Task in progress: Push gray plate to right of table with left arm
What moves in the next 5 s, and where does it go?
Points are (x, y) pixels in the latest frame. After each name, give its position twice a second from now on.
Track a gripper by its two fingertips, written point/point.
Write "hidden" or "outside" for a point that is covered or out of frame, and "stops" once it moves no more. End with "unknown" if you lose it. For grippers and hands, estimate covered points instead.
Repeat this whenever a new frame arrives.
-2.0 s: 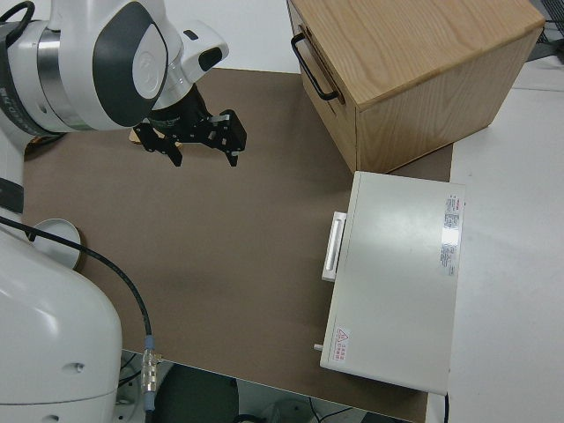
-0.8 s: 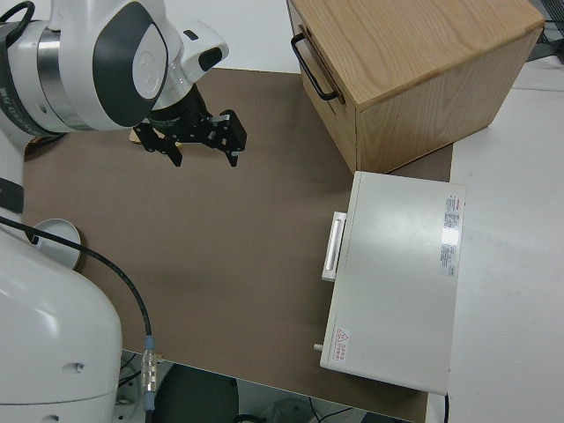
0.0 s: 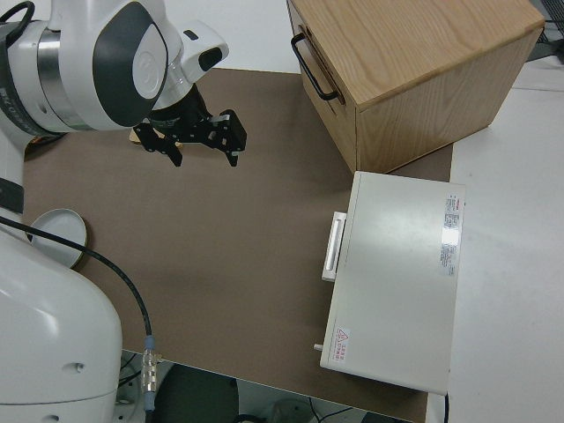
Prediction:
gray plate: (57, 241) (74, 242) (91, 243) (115, 245) (138, 246) (161, 248) (184, 251) (206, 253) (212, 254) stops
left gripper: (32, 241)/(31, 239) (46, 242)/(45, 240) (62, 243)/(61, 241) (85, 246)/(84, 244) (108, 250)/(107, 248) (131, 254)/(130, 251) (153, 257)/(152, 254) (175, 260)/(174, 258) (185, 261)/(179, 261) (191, 261)/(179, 263) (189, 257)/(171, 261)

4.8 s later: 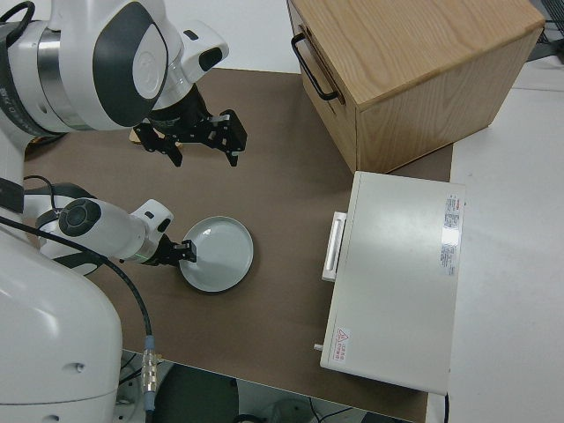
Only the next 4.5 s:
left gripper: (195, 261)/(180, 265) (179, 251)/(157, 254) (164, 241)/(135, 243) (148, 231)/(111, 232) (115, 214)/(77, 215) outside outside outside outside outside

